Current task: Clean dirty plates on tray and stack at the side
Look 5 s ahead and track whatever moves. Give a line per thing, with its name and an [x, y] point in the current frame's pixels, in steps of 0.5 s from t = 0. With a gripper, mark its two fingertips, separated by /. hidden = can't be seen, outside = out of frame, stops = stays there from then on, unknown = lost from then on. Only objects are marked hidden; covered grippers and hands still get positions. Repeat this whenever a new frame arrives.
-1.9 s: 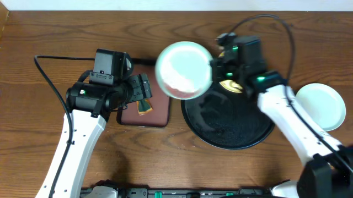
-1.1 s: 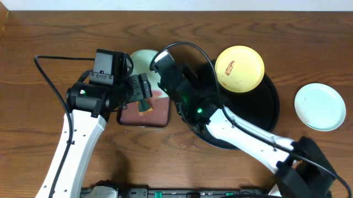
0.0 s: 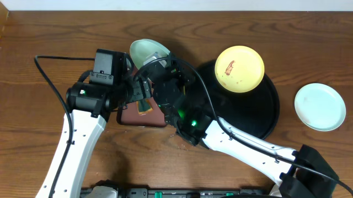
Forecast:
light green plate: [151, 59] [153, 60] [164, 67] [205, 74] [286, 77] [318, 102] [321, 106] stops
yellow plate: [239, 69] [239, 69] [239, 69] [239, 69] [239, 69] [239, 69] [239, 69] [235, 76] [226, 93] [222, 110] [222, 110]
robot's right gripper: [172, 54]/[172, 54] [172, 56]/[172, 56] [182, 60]/[182, 60] [238, 60]/[238, 60] [326, 92]/[326, 92] [335, 113]/[340, 124] [283, 77]/[295, 84] [247, 83]/[260, 85] [252, 99]/[252, 99] [237, 109]/[249, 113] [237, 102]/[245, 101]

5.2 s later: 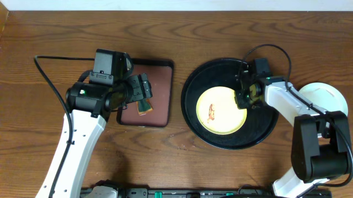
green and orange sponge: [143, 102] [143, 102] [143, 102] [143, 103] [143, 106] [144, 105] [146, 104] [146, 107] [145, 110] [165, 103] [213, 93]
robot's left gripper: [125, 90]/[149, 86] [130, 99]/[154, 96] [141, 98]/[149, 97] [141, 102]/[150, 102] [140, 112]/[150, 111] [142, 109]/[150, 108] [141, 97]/[147, 96] [138, 101]/[150, 102] [146, 110]/[147, 110] [156, 93]/[157, 93] [210, 95]/[211, 95]
robot's right gripper: [240, 102]/[242, 102] [243, 108]/[243, 108] stops

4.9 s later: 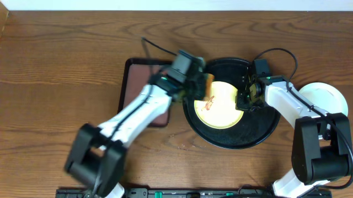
green and orange sponge: [206, 87] [216, 101] [209, 99] [209, 96] [211, 93] [211, 93] [203, 100] [202, 102] [203, 103] [190, 93] [161, 91]
robot's left gripper: [203, 89]/[204, 90] [221, 106]/[222, 106] [197, 101]/[199, 101] [212, 92]/[213, 92] [227, 100]/[228, 100] [202, 92]/[203, 92] [195, 104]/[196, 104] [219, 109]/[220, 109] [206, 117]/[207, 117] [182, 91]/[183, 91] [149, 84]/[150, 84]

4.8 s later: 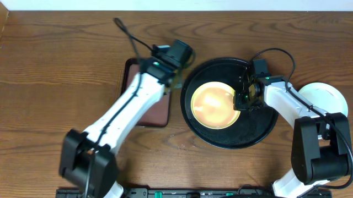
yellow plate: [216, 105] [213, 107] [207, 95] [187, 77] [156, 74] [150, 71] [149, 64] [149, 63] [149, 63] [152, 64] [154, 62]
green and orange sponge: [172, 80] [146, 107] stops
robot's left gripper: [160, 79]/[161, 78] [138, 104]/[150, 103] [130, 94]/[153, 91] stops
robot's right gripper: [240, 106]/[240, 106] [236, 104]/[236, 104] [233, 103]/[233, 103] [209, 65]/[209, 65] [174, 64]/[174, 64] [174, 52]/[174, 52] [173, 49]/[173, 49] [170, 50]/[170, 50] [171, 50]/[171, 50] [173, 52]/[173, 52] [175, 51]/[175, 51]

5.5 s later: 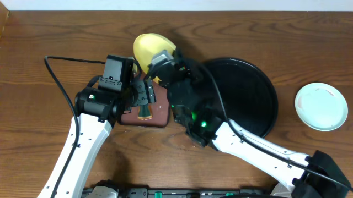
yellow plate: [156, 59] [194, 63] [267, 77] [317, 93] [321, 104] stops
robot's left gripper: [128, 92]/[152, 90] [128, 93]/[152, 90] [128, 92]/[152, 90] [128, 92]/[152, 90] [128, 92]/[152, 90] [128, 92]/[152, 90] [128, 92]/[152, 90] [128, 93]/[152, 90] [128, 93]/[152, 90] [128, 93]/[152, 90] [109, 88]/[134, 84]
robot's right gripper: [179, 51]/[179, 51] [214, 64]/[214, 64] [301, 79]/[301, 79] [342, 119]/[342, 119] [328, 87]/[337, 99] [263, 95]/[291, 93] [257, 102]/[286, 98] [246, 122]/[274, 114] [248, 116]/[276, 110] stops

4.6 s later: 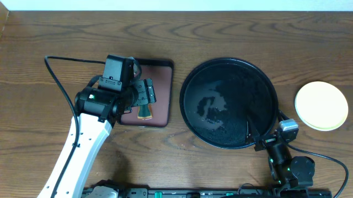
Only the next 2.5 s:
robot's left gripper: [128, 93]/[152, 90] [102, 94]/[126, 89] [87, 115]/[110, 109] [96, 116]/[117, 110] stops

